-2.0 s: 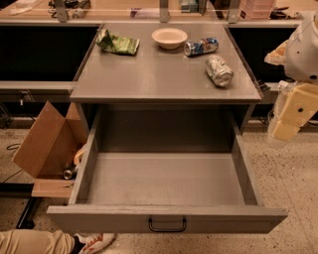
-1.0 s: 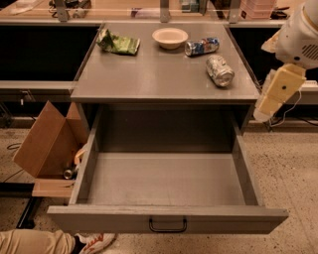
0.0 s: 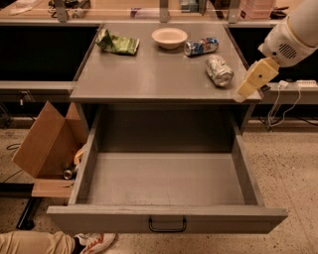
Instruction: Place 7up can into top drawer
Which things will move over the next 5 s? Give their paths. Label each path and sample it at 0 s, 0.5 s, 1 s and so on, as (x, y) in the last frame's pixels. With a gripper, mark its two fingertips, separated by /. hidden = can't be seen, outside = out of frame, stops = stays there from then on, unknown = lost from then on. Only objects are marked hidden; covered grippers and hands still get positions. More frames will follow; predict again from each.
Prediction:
silver 7up can: (219, 70) (219, 70) (219, 70) (219, 70) (219, 70) (219, 70) (219, 70) (218, 68) (217, 65) (219, 64) (221, 64)
robot gripper: (238, 98)/(259, 48) (234, 94)/(257, 49) (225, 85)/(251, 48) (217, 80)/(245, 46) (211, 78)/(240, 47) (207, 79)/(235, 49) (205, 82)/(232, 52) (209, 80)/(222, 61) (211, 78)/(222, 61) (217, 79)/(227, 60) (220, 80)/(230, 60)

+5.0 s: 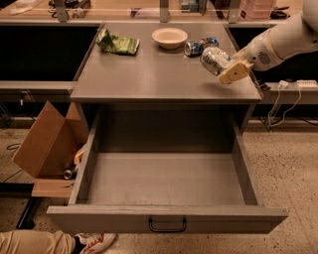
silver 7up can: (221, 64) (217, 73) (213, 89) (209, 100) (201, 115) (192, 132) (185, 146) (180, 153) (178, 158) (178, 162) (177, 165)
robot gripper: (220, 80)/(230, 60) (220, 90)/(227, 67) (220, 106)/(224, 79) (215, 117)/(219, 89) (208, 131)/(210, 104) (200, 147)/(200, 121) (193, 160)/(192, 135) (188, 167)/(187, 143) (186, 171)/(184, 148) (186, 175)/(183, 151) (187, 179)/(183, 153)

